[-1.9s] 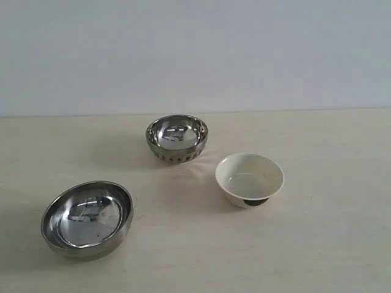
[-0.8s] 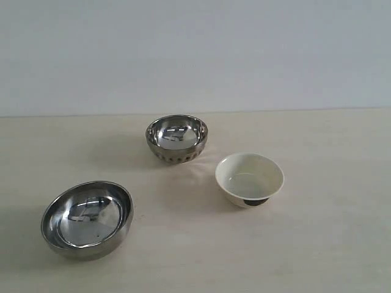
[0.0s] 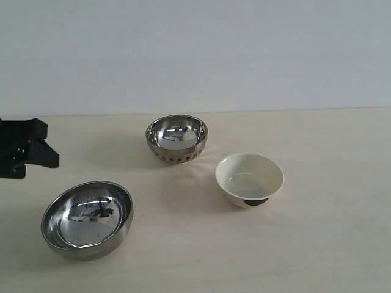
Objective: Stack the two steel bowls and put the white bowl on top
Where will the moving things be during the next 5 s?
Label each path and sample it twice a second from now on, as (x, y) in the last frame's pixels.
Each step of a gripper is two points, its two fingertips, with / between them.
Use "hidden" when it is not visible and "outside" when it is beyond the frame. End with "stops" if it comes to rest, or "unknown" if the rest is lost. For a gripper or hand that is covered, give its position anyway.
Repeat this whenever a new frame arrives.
large plain steel bowl: (87, 220) (87, 220) (84, 220) (118, 185) (145, 191) (155, 209) (160, 209) (163, 206) (166, 205) stops
robot's left gripper: (26, 175)/(59, 164) (28, 210)/(61, 202) (45, 237)/(58, 233) (72, 198)/(74, 198) (125, 187)/(127, 187) (129, 212)/(131, 211) (129, 213)/(132, 212) (138, 207)/(140, 207) (140, 205)/(147, 204) (127, 209)/(159, 205) (102, 180)/(136, 181)

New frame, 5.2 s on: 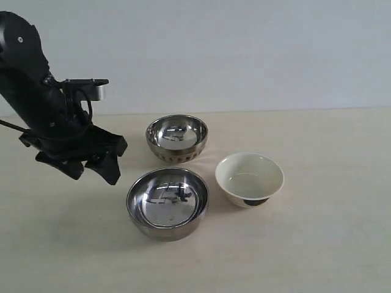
robot's left gripper: (84, 178)/(119, 182) (61, 162)/(98, 170) (59, 168)/(96, 176) (62, 164)/(99, 172) (69, 158)/(105, 161) (79, 132)/(114, 132) (81, 132)/(116, 132) (81, 132)/(116, 132) (81, 130)/(116, 129) stops
robot's right gripper: outside outside outside outside (341, 21)/(345, 24) (244, 56)/(247, 58) (275, 38)/(280, 38) (291, 9)/(296, 9) (287, 12)/(292, 14) (290, 27)/(294, 27) (303, 24)/(309, 22)

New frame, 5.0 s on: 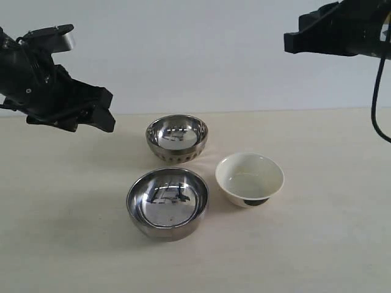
dimpled steel bowl: (177, 139) (177, 139) (177, 139) (175, 139) (174, 140) (172, 140) (171, 141) (185, 115) (174, 144) (155, 173) (163, 187)
robot's left gripper: (82, 128)/(117, 127) (82, 124)/(117, 123) (82, 123)/(117, 123) (82, 123)/(117, 123) (82, 123)/(117, 123) (82, 123)/(117, 122) (82, 121)/(117, 121) (79, 119)/(114, 120) stops
robot's right gripper: (303, 24)/(309, 22) (280, 38)/(286, 37) (220, 100)/(242, 99) (204, 122)/(224, 121) (188, 129)/(208, 128) (185, 141)/(203, 140) (194, 141)/(195, 140) (210, 106)/(211, 106) (204, 135)/(205, 134) (184, 158)/(185, 158) (194, 173)/(195, 173)

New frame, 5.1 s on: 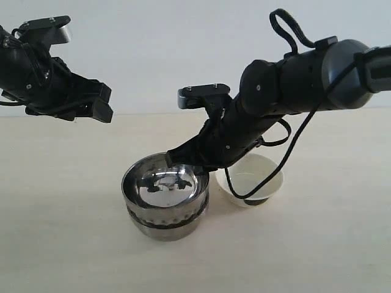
dimpled steel bowl: (165, 189) (166, 197) stops
white ceramic bowl: (249, 180) (249, 180) (249, 180) (249, 180) (248, 180) (244, 167) (238, 151) (233, 136) (191, 144) (171, 157) (168, 168)
robot's left gripper: (79, 117)/(114, 118) (79, 119)/(114, 120) (79, 119)/(114, 121) (78, 121)/(113, 123) (78, 121)/(113, 123) (78, 120)/(113, 122) (85, 119)/(120, 117) (102, 122)/(104, 122) (85, 126)/(87, 126) (71, 139)/(74, 139) (72, 135)/(74, 135)
robot's right gripper: (194, 172)/(195, 171) (187, 179)/(199, 177) (201, 148)/(224, 145) (262, 169)/(285, 168) (270, 178)/(274, 178) (269, 176)/(270, 176) (268, 134)/(269, 134) (257, 132)/(257, 132) (214, 139)/(215, 139) (195, 149)/(196, 149) (196, 156)/(196, 156)

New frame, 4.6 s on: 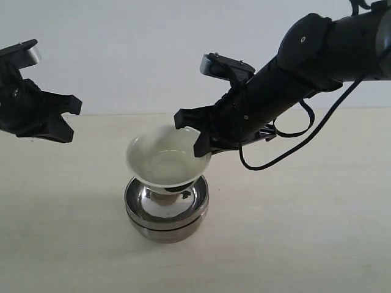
white ceramic bowl: (169, 159) (167, 170) (165, 181) (165, 187) (166, 190) (168, 194) stops
robot's left gripper: (71, 138)/(74, 138) (72, 135)/(75, 135) (72, 135)/(75, 135) (72, 135)/(75, 135) (73, 135)/(75, 135) (73, 135)/(75, 135) (74, 135)/(76, 135) (74, 137)/(77, 137) (75, 135)/(78, 134) (50, 126)/(52, 125) (21, 175)/(23, 175)
robot's right gripper: (196, 153)/(196, 153) (196, 156)/(196, 156) (184, 160)/(185, 160) (190, 176)/(190, 176) (190, 178)/(191, 178) (180, 178)/(199, 178) (182, 167)/(197, 166) (194, 185)/(194, 185) (193, 161)/(193, 161) (225, 159)/(225, 159) (295, 169)/(296, 169)

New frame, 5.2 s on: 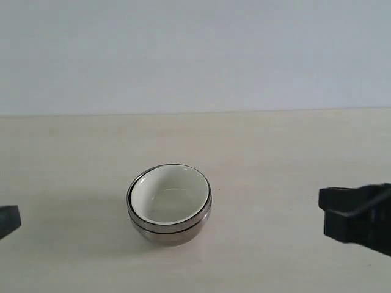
robot's left gripper: (12, 223)/(14, 223) (2, 251)/(4, 251) (11, 252)/(13, 253) outside outside outside outside stops
robot's right gripper: (327, 204)/(327, 204) (370, 230)/(371, 230) (373, 223)/(374, 223) (371, 232)/(371, 232) (371, 232)/(371, 232) (371, 232)/(371, 232) (371, 232)/(371, 232) (371, 232)/(371, 232) (380, 217)/(380, 217) outside outside

